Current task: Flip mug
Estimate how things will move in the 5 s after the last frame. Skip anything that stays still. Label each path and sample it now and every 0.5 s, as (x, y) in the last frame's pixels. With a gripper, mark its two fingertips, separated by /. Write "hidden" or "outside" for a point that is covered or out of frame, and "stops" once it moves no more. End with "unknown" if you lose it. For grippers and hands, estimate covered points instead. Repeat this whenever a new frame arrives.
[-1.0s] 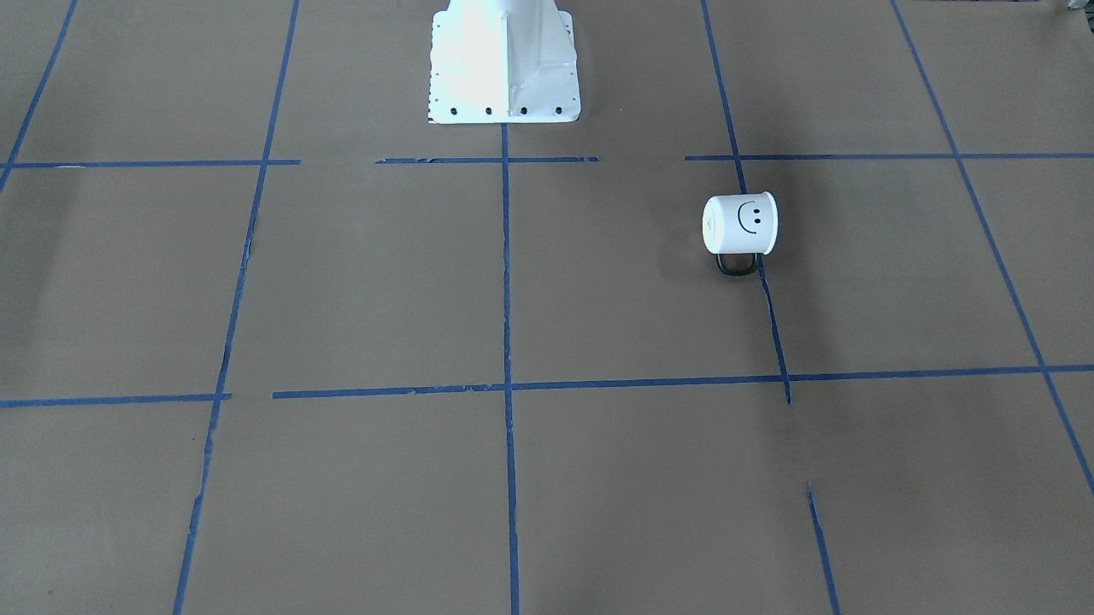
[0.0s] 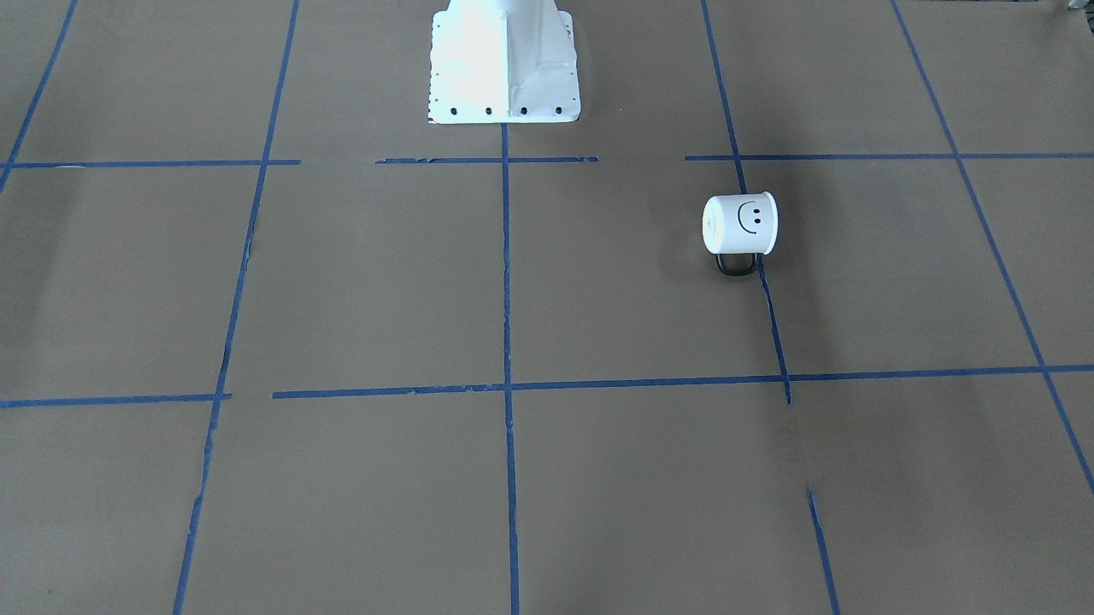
white smiley mug with black handle: (740, 227) (740, 227) (740, 227) (740, 227) (740, 227) (740, 227) (739, 227) (734, 226) (709, 222) (677, 226) (660, 247)
robot's left gripper: outside outside outside/(1039, 231) (967, 230)/(914, 221) (864, 213)/(822, 203) (802, 221)/(770, 209) (773, 227)/(744, 212) (744, 218)/(730, 208) (700, 200)/(698, 198) (666, 213)/(664, 211) (620, 258)/(617, 258)

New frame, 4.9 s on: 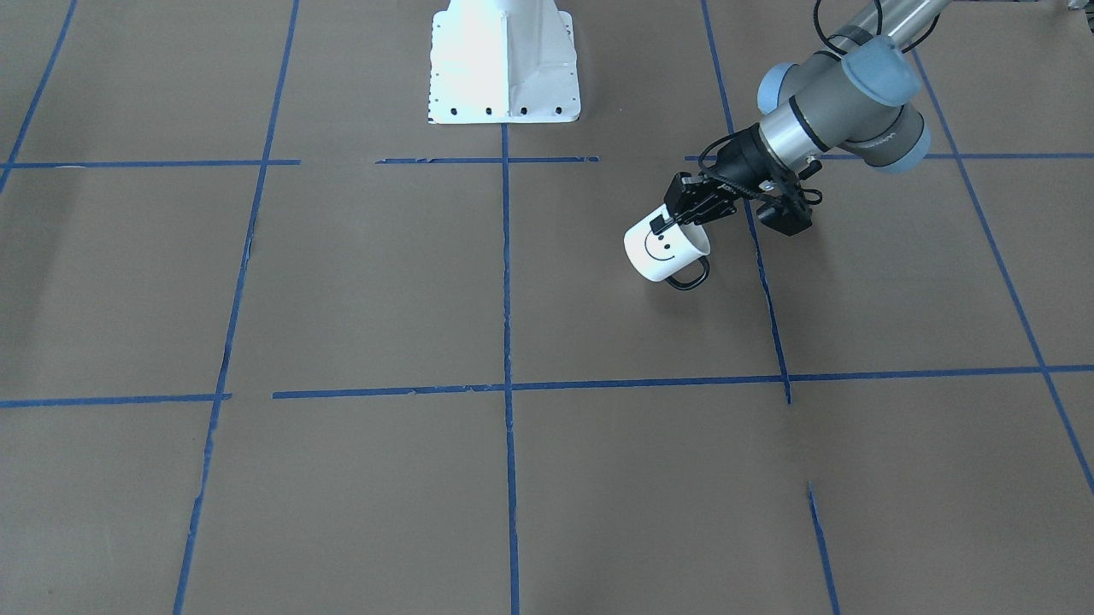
white smiley mug with black handle: (667, 246) (618, 255) (569, 263) (520, 272) stops
robot's left gripper: (631, 255)/(627, 255) (555, 260)/(551, 261) (497, 272)/(493, 274) (495, 275)/(491, 276) (495, 276)/(490, 278) (514, 271)/(480, 283) (635, 248)/(571, 253) (858, 252)/(789, 248) (1085, 235)/(1009, 220) outside outside

